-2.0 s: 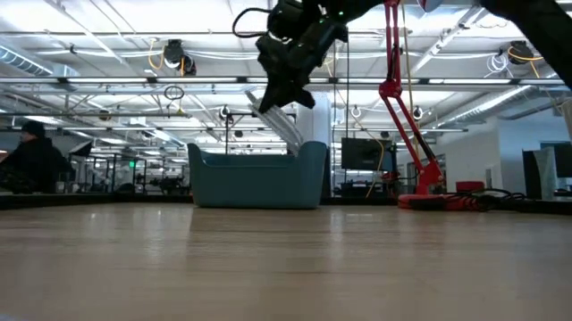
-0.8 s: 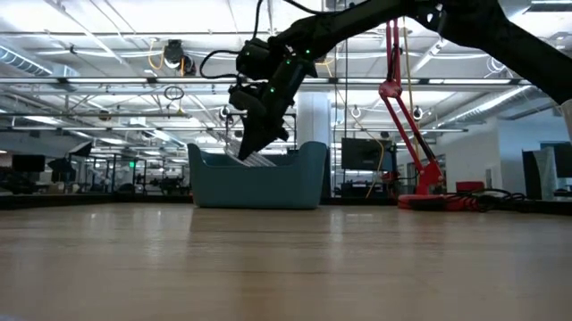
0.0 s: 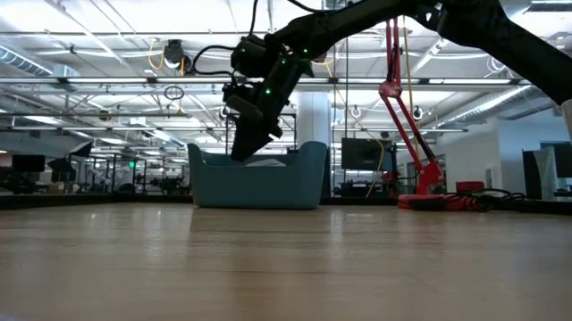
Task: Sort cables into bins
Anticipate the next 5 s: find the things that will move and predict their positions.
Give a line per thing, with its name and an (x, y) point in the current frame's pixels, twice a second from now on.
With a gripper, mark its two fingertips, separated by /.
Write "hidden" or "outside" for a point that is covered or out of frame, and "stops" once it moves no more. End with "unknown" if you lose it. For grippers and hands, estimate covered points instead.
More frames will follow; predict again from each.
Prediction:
robot's right gripper: (236, 156)/(243, 158) (271, 121)/(277, 121) (301, 163)/(302, 163) (281, 163)/(281, 163) (287, 150)/(287, 150) (287, 52)/(288, 54) outside outside outside (445, 4)/(444, 49) (493, 13)/(486, 58)

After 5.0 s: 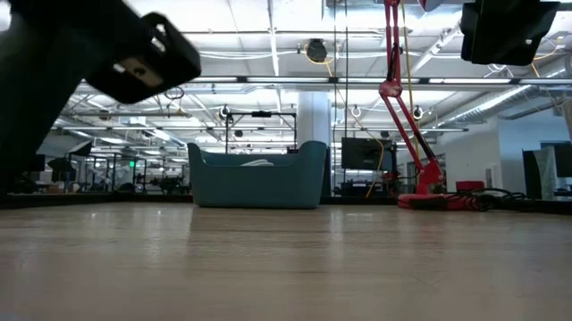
white braided cable with black tie: hidden (112, 285) (112, 256) (219, 3) hidden hidden hidden hidden hidden hidden hidden
robot's left gripper: outside outside outside (167, 16)/(166, 13) outside outside outside outside outside outside outside
robot's right gripper: (493, 13)/(486, 58) (488, 0)/(481, 49) outside/(456, 20) outside outside outside outside outside outside outside outside

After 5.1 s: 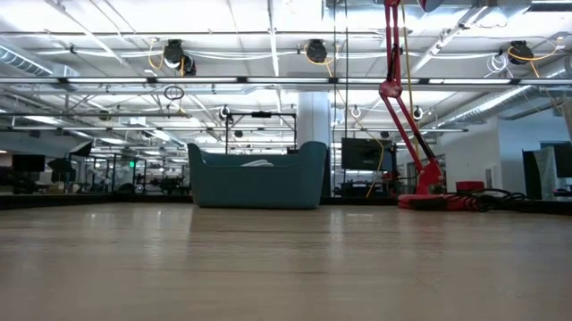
coiled beige cable: hidden hidden hidden hidden hidden hidden hidden hidden hidden (129, 62) (205, 19)
robot's left gripper: outside outside outside outside outside (35, 64)/(35, 49) outside outside outside (137, 64)/(138, 63) (203, 30)/(204, 28)

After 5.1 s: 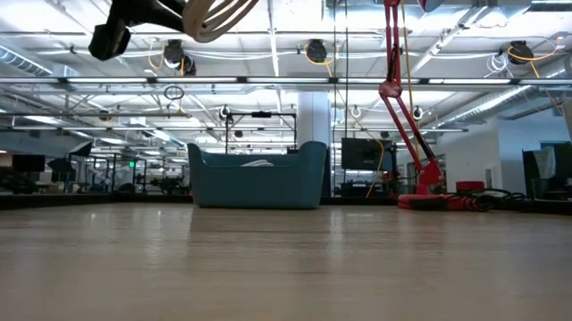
coiled beige cable: (220, 11) (208, 8) (197, 5) (181, 3) (170, 2) hidden hidden hidden hidden hidden hidden
robot's left gripper: (204, 29)/(205, 27) (195, 27)/(196, 25) (185, 18)/(186, 16) outside outside outside outside outside outside outside outside

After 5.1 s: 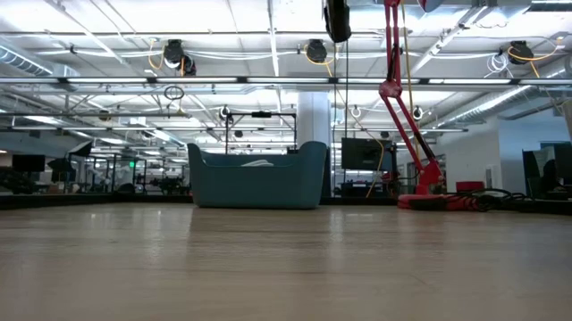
robot's left gripper: outside outside outside outside outside outside outside outside outside outside (277, 82)/(279, 80)

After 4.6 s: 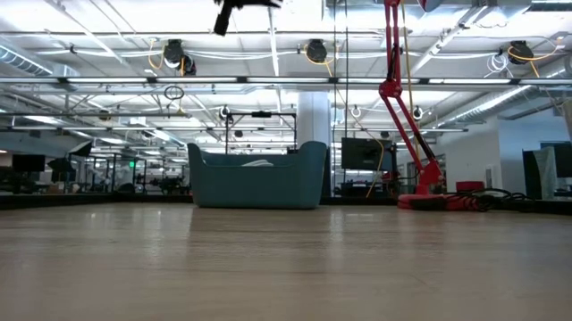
coiled beige cable: hidden (293, 93) (269, 142) (270, 148) (271, 155) (272, 161) stops
robot's left gripper: outside (279, 101)/(281, 99) (256, 151)/(258, 149) (257, 150)/(259, 149) (266, 170)/(268, 168) (262, 169)/(270, 164) (258, 133)/(265, 128) (290, 27)/(295, 16) outside outside outside

